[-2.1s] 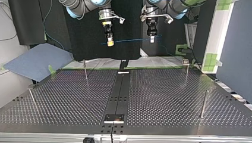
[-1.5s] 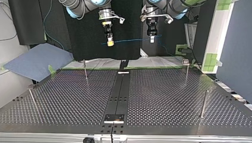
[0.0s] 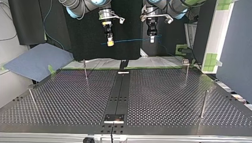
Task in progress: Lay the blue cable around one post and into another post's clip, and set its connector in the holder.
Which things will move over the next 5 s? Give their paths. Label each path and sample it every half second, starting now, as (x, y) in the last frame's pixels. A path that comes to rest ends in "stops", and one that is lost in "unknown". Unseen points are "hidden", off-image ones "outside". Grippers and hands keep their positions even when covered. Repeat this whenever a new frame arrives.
robot's left gripper: (152, 42) (152, 42) (152, 42) (152, 42) (152, 42) (152, 42) (152, 42) (146, 40) (147, 38) (149, 43) (150, 45)
robot's right gripper: (111, 43) (111, 43) (111, 43) (111, 43) (111, 43) (111, 43) (111, 43) (113, 37) (112, 38) (112, 43) (110, 48)

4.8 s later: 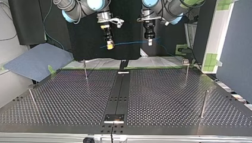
blue cable: (143, 42) (142, 46) (144, 55) (151, 64) (163, 71) (172, 77) (178, 85) (184, 88) (188, 94) (186, 98) (186, 99)
robot's left gripper: (150, 45) (154, 46) (161, 55) (171, 70) (193, 76) (215, 80) (214, 90) (226, 94) (229, 104) (225, 108) (227, 108)
robot's right gripper: (111, 46) (108, 53) (107, 62) (113, 67) (116, 75) (121, 82) (125, 87) (128, 89) (131, 94) (131, 97) (130, 97)

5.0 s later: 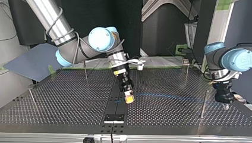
blue cable: (186, 99) (184, 98) (181, 96) (179, 95) (178, 95) (177, 97) (178, 96) (178, 96) (174, 96) (169, 96) (161, 98)
robot's left gripper: (227, 108) (220, 106) (212, 103) (209, 103) (204, 106) (200, 102) (203, 101) (203, 96) (206, 95) (207, 99) (203, 97)
robot's right gripper: (130, 97) (129, 96) (127, 95) (128, 93) (128, 92) (128, 91) (128, 91) (126, 89) (114, 84) (100, 80) (84, 80)

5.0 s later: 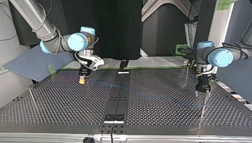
blue cable: (161, 98) (153, 96) (149, 91) (147, 83) (146, 79) (147, 78) (146, 81) (148, 78) (148, 80) (148, 79) (149, 78)
robot's left gripper: (203, 97) (203, 97) (202, 97) (202, 97) (202, 97) (202, 97) (201, 97) (200, 97) (198, 97) (196, 95) (196, 95)
robot's right gripper: (84, 80) (72, 78) (61, 69) (56, 58) (60, 48) (64, 48) (60, 50) (66, 54) (65, 52) (69, 50) (72, 51)

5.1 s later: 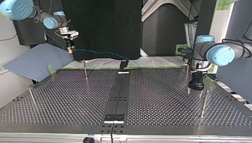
robot's left gripper: (194, 94) (194, 90) (195, 87) (201, 84) (218, 85) (224, 92) (214, 96) (213, 99) (207, 88) (203, 80) (206, 71)

